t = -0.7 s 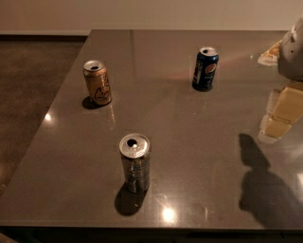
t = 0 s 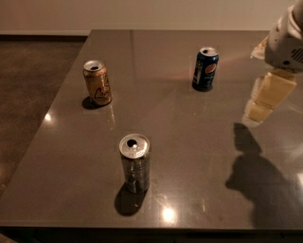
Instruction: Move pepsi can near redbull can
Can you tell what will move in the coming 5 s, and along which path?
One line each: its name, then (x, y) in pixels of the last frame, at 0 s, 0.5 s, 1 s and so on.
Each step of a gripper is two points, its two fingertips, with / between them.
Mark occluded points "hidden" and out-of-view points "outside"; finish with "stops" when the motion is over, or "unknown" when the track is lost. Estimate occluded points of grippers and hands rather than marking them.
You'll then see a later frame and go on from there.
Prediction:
blue Pepsi can: (205, 69) (205, 69) (205, 69) (205, 69) (205, 69) (205, 69) (206, 69) (206, 68) (206, 70) (207, 75) (204, 88)
robot gripper with beige fingers: (248, 124)/(252, 55) (231, 103)/(247, 51) (213, 82)/(242, 47) (201, 74)/(231, 47) (195, 69)/(223, 47) (193, 68)/(217, 50) (196, 68)/(212, 53) (200, 68)/(207, 56) (201, 71)/(207, 57) (203, 79)/(208, 60) (203, 93)/(205, 70)

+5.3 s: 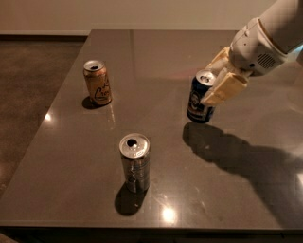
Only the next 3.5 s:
blue Pepsi can: (202, 96) (192, 113) (183, 124) (177, 132) (171, 141) (166, 151) (163, 152) (163, 149)
robot gripper with beige fingers: (203, 102)/(203, 76) (193, 121)/(190, 91) (185, 132)/(180, 100) (179, 141)/(173, 108) (174, 152)/(167, 117) (170, 163)/(160, 126) (167, 165)/(157, 126) (166, 163)/(157, 122)

